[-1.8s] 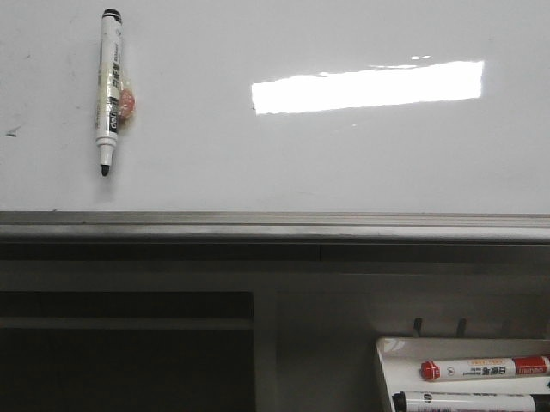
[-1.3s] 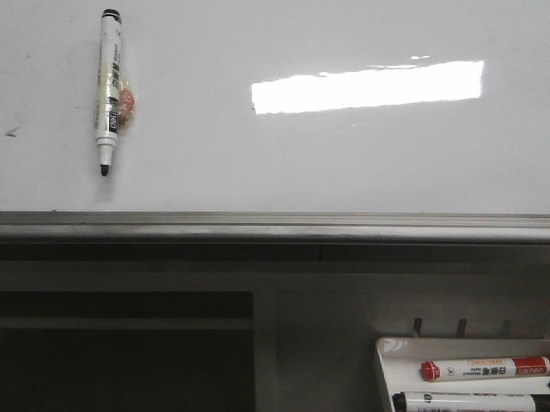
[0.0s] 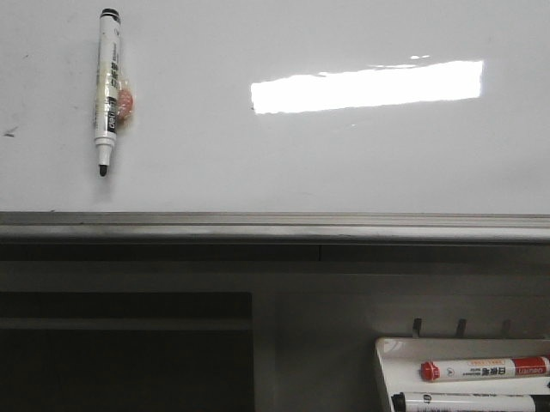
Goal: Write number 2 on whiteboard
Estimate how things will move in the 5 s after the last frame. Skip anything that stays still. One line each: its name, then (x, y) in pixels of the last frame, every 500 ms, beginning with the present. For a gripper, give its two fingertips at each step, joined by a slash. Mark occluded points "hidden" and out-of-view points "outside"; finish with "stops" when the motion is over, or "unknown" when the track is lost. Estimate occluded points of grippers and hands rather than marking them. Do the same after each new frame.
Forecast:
white marker with black tip and taped red magnet: (107, 93) (105, 93) (103, 93) (104, 93) (105, 93) (106, 93) (144, 61) (174, 33) (155, 44) (162, 51) (158, 57)
left gripper: outside outside outside outside (88, 89)/(143, 139) (123, 103)/(133, 138) (134, 84)/(146, 119) (128, 61)/(151, 103) (107, 60)/(122, 109) (113, 65)/(129, 117) (112, 72)/(127, 124)
right gripper: outside outside outside outside outside outside outside (474, 88)/(499, 30) (275, 108)/(307, 40) (184, 77)/(206, 30) (185, 43)/(192, 24)

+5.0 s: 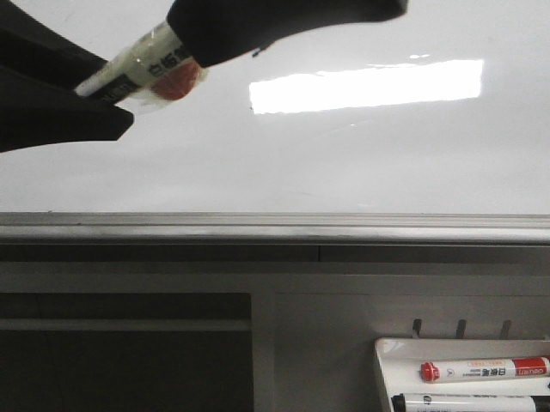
white marker with black tip and taped red magnet: (158, 57) (160, 52) (170, 40) (179, 44) (179, 73) (217, 50) (222, 87) (228, 116) (221, 111) (193, 105) (166, 99)
left gripper: (112, 72)/(127, 124) (67, 43)/(106, 96) (0, 0)/(76, 57) outside outside outside outside outside outside outside (105, 91)/(134, 172)
right gripper: (185, 43)/(192, 24) (186, 39)/(192, 22) (193, 27)/(199, 11) (199, 31)/(203, 17) (192, 60)/(194, 46) (232, 37)/(235, 24) (239, 73)/(242, 59) (246, 102)/(249, 87) (240, 96)/(242, 81) (214, 88)/(217, 72) (187, 80)/(191, 64)

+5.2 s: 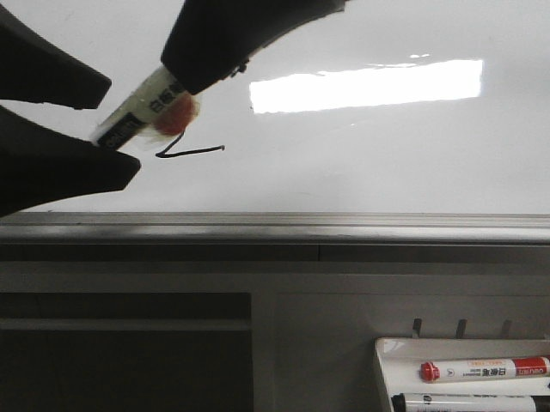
white marker with black tip and taped red magnet: (155, 97) (145, 85) (135, 74) (25, 45) (58, 90) (63, 91) stops
left gripper: (105, 91)/(134, 172) (101, 98)/(131, 160) (96, 101)/(129, 147) (20, 72)/(40, 113) (74, 80)/(79, 144) (82, 65)/(87, 141) (79, 58)/(94, 130) outside outside outside outside
right gripper: (177, 77)/(180, 60) (167, 64)/(170, 48) (143, 49)/(169, 35) outside outside outside outside outside outside outside outside

